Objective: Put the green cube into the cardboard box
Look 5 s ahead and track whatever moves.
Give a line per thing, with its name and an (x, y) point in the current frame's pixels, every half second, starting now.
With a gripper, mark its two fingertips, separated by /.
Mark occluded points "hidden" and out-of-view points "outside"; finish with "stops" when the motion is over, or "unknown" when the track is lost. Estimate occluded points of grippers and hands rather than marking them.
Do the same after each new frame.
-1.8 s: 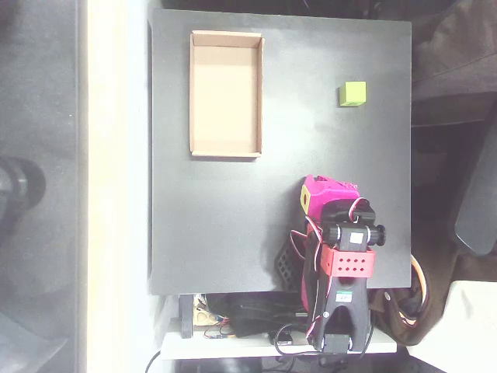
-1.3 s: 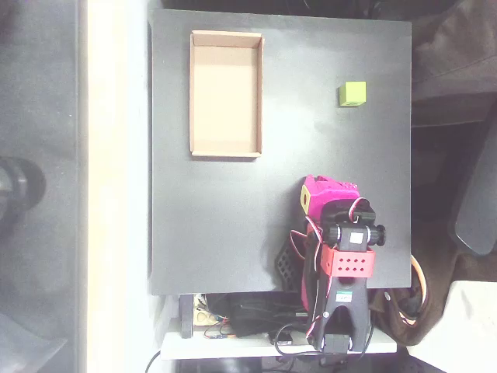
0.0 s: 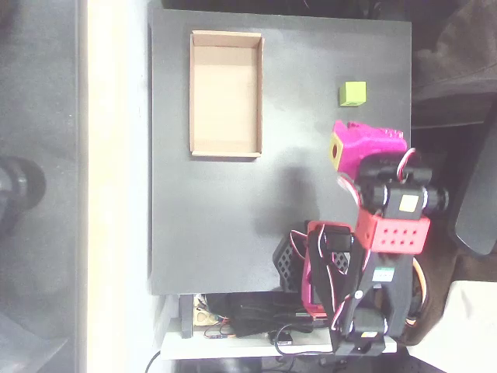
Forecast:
gripper: (341, 122)/(344, 122) (364, 89)/(368, 90) (382, 70)/(388, 72) (372, 75)/(409, 88) (364, 67)/(399, 79) (340, 74)/(374, 83) (333, 87)/(365, 95) (330, 93)/(362, 101) (329, 97)/(360, 104) (331, 99)/(361, 107) (332, 99)/(346, 103)

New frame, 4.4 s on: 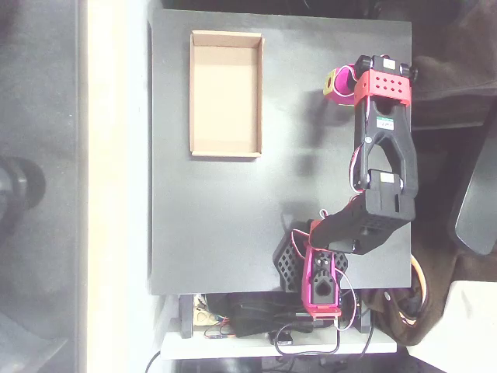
green cube: (353, 93) (353, 93) (353, 93) (373, 69) (394, 42) (341, 41) (262, 56) hidden hidden hidden hidden
gripper: (331, 99)/(361, 107) (332, 99)/(347, 103) (333, 98)/(347, 102) (352, 67)/(368, 71) (384, 41)/(403, 46) (330, 34)/(352, 34) (233, 64)/(254, 55) (218, 82)/(235, 74) (222, 106)/(237, 99) (225, 114)/(239, 107) (224, 112)/(242, 103)

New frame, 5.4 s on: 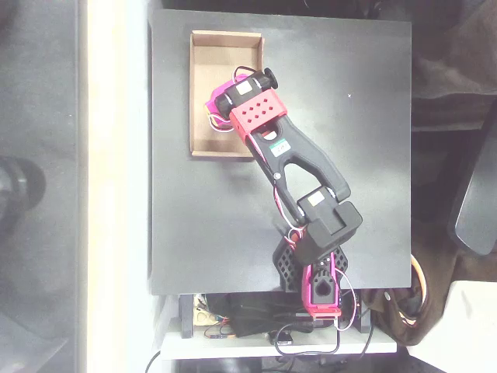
gripper: (223, 110)/(246, 98) (221, 104)/(245, 92) (215, 75)/(245, 61) (255, 45)/(291, 33) (338, 26)/(377, 26) (355, 49)/(380, 51) (342, 92)/(344, 92) (326, 128)/(327, 128) (315, 149)/(316, 149) (311, 157)/(311, 157) (308, 173)/(309, 173)

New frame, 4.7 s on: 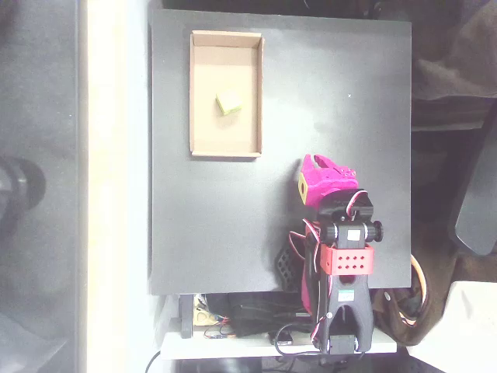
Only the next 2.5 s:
gripper: (311, 158)/(311, 158) (308, 177)/(308, 177) stops

